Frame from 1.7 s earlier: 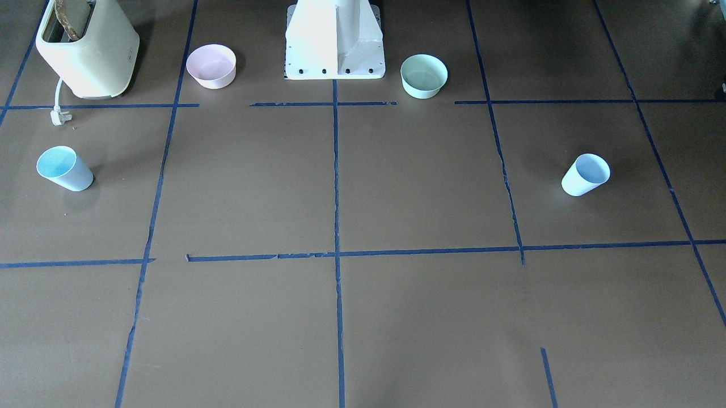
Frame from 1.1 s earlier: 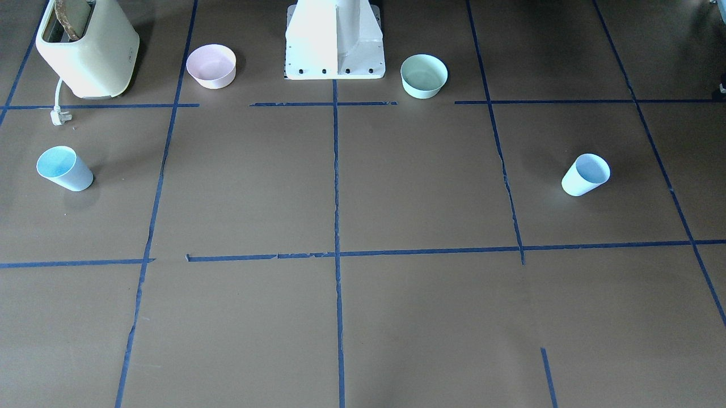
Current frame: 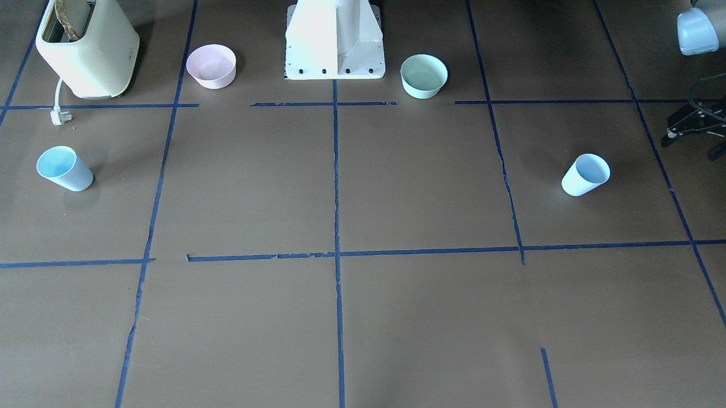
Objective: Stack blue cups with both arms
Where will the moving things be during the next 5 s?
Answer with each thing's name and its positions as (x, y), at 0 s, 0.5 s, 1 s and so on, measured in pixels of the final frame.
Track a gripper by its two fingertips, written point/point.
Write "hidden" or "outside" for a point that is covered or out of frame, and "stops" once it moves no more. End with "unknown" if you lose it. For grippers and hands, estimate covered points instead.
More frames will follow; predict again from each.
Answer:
pale blue cup: (585, 175) (585, 175) (584, 175) (547, 174) (510, 174) (455, 173) (384, 173) (335, 172) stops
robot's left gripper: (708, 157)/(666, 145) (631, 165)/(593, 165) (613, 168)/(579, 170) (591, 174)/(585, 174) (549, 179)/(548, 179) (434, 180)/(433, 180) (354, 182)/(352, 182) (346, 178)/(329, 177) (399, 160)/(357, 156) (552, 161)/(507, 150) outside/(701, 151)

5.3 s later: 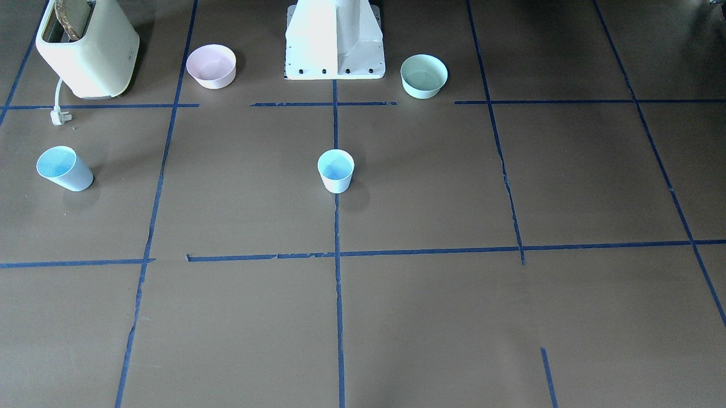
light blue cup: (65, 169) (65, 169) (65, 169) (65, 169) (65, 169) (84, 169) (121, 170) (241, 170) (338, 164) (341, 158) (343, 154)
robot's right gripper: outside outside (33, 170)/outside (53, 165)/(11, 174) (63, 167)/(26, 175) (55, 172)/(50, 173) (103, 175)/(102, 176) (254, 173)/(253, 173) (335, 163)/(334, 162) (331, 160)/(329, 160) (327, 151)/(325, 150)

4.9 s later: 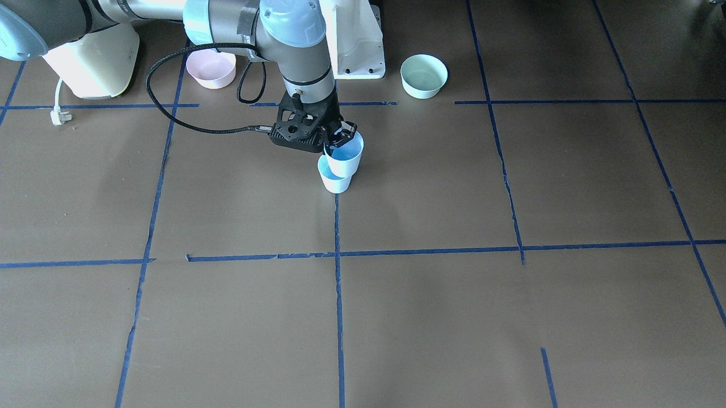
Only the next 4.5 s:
light blue cup: (344, 153) (340, 159) (337, 165) stops
robot's right gripper: (328, 152)/(327, 151) (323, 151)/(321, 151) (331, 151)/(306, 146) (275, 167)/(231, 166) (66, 186)/(15, 197) outside outside stops

